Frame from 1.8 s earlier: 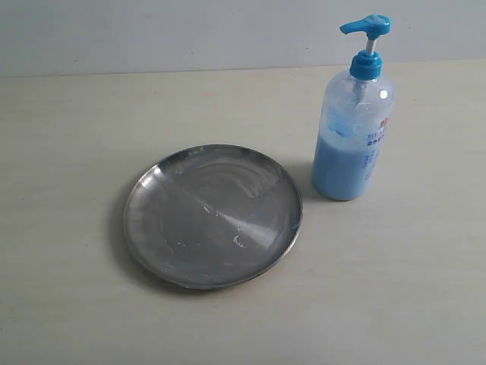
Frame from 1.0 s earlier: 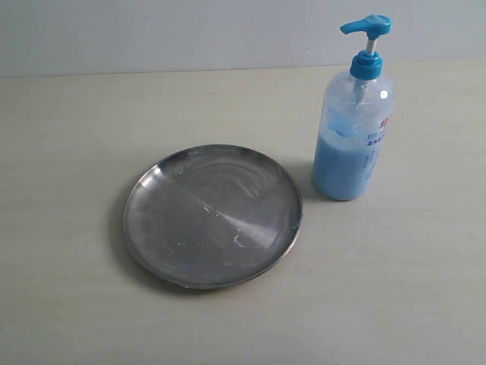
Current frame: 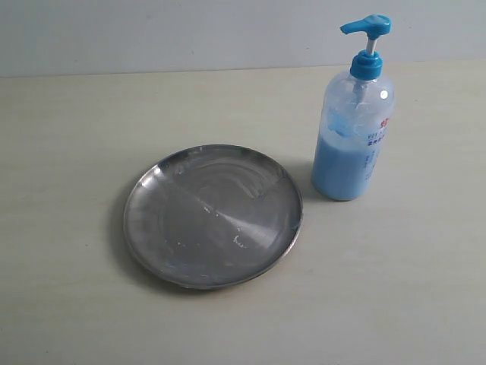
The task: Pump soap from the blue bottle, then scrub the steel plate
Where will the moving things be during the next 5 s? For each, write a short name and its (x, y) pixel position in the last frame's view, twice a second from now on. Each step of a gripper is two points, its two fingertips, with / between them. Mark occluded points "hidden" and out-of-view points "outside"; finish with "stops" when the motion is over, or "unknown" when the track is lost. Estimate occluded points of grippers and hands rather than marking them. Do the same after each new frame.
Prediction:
robot's right gripper: outside outside outside outside outside outside (459, 87)/(480, 81) (406, 125)/outside (381, 151)/(459, 130) (362, 168)/(438, 149) (360, 140)/(442, 119)

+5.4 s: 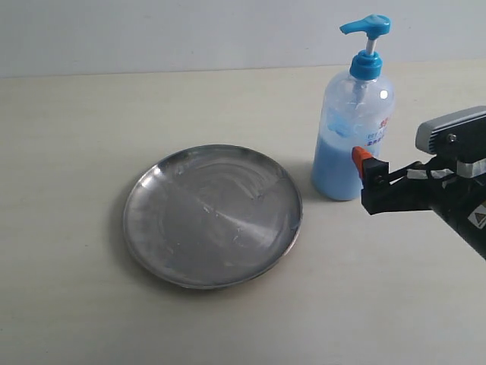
blue soap pump bottle: (353, 121) (353, 121) (354, 120) (355, 120) (355, 119) (352, 118) (350, 118) (348, 118) (336, 111) (319, 103) (305, 101)
robot's right gripper: (354, 152)/(430, 130) (338, 173)/(407, 153) (330, 157)/(398, 140) (323, 138)/(391, 122) (317, 128)/(379, 112) (308, 136)/(364, 120) (310, 137)/(360, 118) (308, 138)/(358, 117) (304, 132)/(353, 109) (285, 126)/(328, 96) (274, 125)/(314, 91)

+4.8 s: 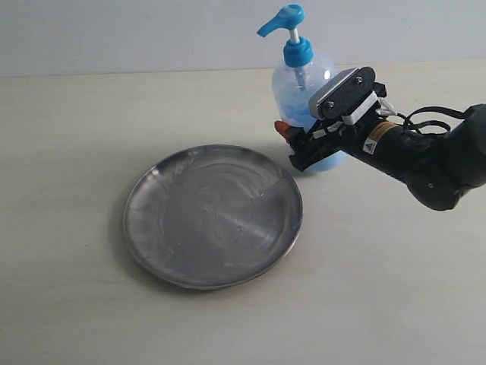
blue soap pump bottle: (309, 100) (298, 101) (295, 105) stops
robot's right gripper: (278, 124)/(319, 92) (268, 126)/(306, 91) (266, 133)/(302, 98) stops

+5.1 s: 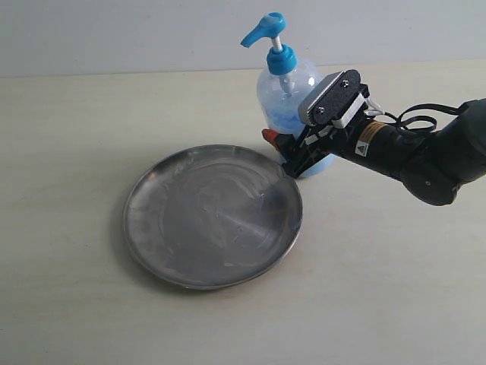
robot's left gripper: outside outside outside outside outside outside (25, 87)/(26, 87) (73, 52)/(74, 52) (174, 11)/(175, 11) outside outside

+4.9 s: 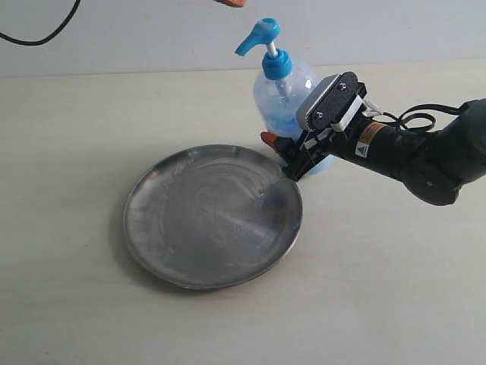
robot's left gripper: outside (264, 1)/(265, 1) (273, 21)/(274, 21) (274, 21)/(275, 21) (275, 28)/(276, 28) (272, 51)/(272, 51) (270, 25)/(271, 25) (267, 17)/(267, 17) (269, 19)/(270, 19) (267, 21)/(267, 21) (265, 24)/(265, 25)

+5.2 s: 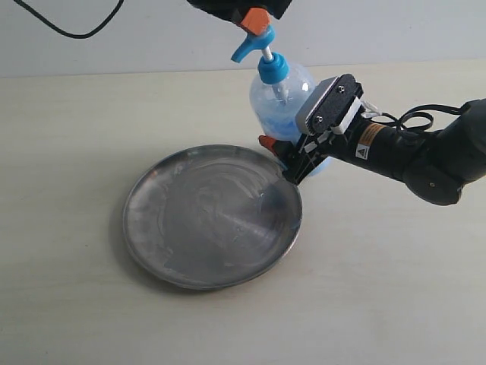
blue soap pump bottle: (288, 110) (289, 110) (292, 109) (293, 109) (294, 109) (294, 109) (294, 109) (291, 109) (297, 105) (315, 99) (331, 96)
robot's left gripper: (266, 26)/(266, 26) (270, 31)/(271, 31) (274, 44)/(275, 45) (278, 49)/(278, 49) (279, 53)/(279, 53) (282, 60)/(282, 60) (279, 47)/(279, 47) (264, 11)/(264, 12) outside outside (179, 4)/(180, 4)
robot's right gripper: (260, 141)/(292, 100) (261, 140)/(293, 100) (261, 139)/(294, 99) (263, 138)/(296, 99) (263, 138)/(297, 99) (265, 137)/(299, 98) (264, 137)/(298, 99) (262, 138)/(295, 99) (267, 130)/(304, 97) (280, 121)/(321, 98) (294, 116)/(336, 98)

